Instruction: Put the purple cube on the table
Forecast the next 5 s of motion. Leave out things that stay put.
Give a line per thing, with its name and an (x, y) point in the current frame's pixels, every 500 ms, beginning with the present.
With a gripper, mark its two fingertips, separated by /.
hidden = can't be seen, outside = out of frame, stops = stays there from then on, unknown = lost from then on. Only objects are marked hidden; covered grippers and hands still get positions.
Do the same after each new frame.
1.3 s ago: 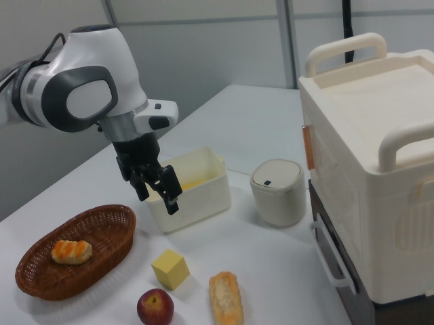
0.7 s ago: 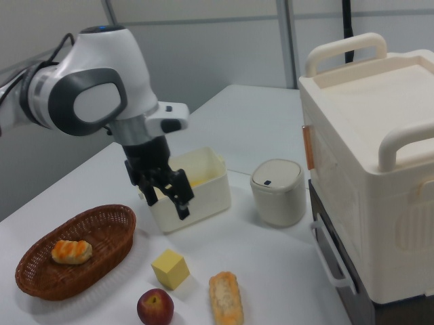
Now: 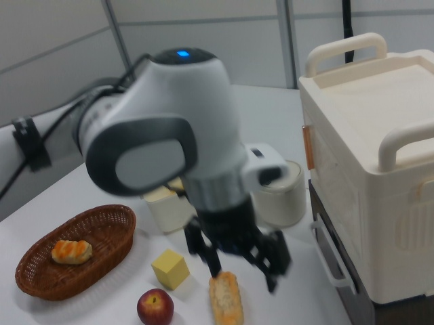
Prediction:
purple cube: hidden hidden hidden hidden hidden hidden hidden (257, 300) (235, 290) (213, 281) (199, 275)
gripper: (271, 287)/(220, 274) outside outside outside outside outside outside (267, 302)/(245, 291) (212, 267)/(193, 261) (200, 258)/(170, 251) (190, 216)/(164, 209)

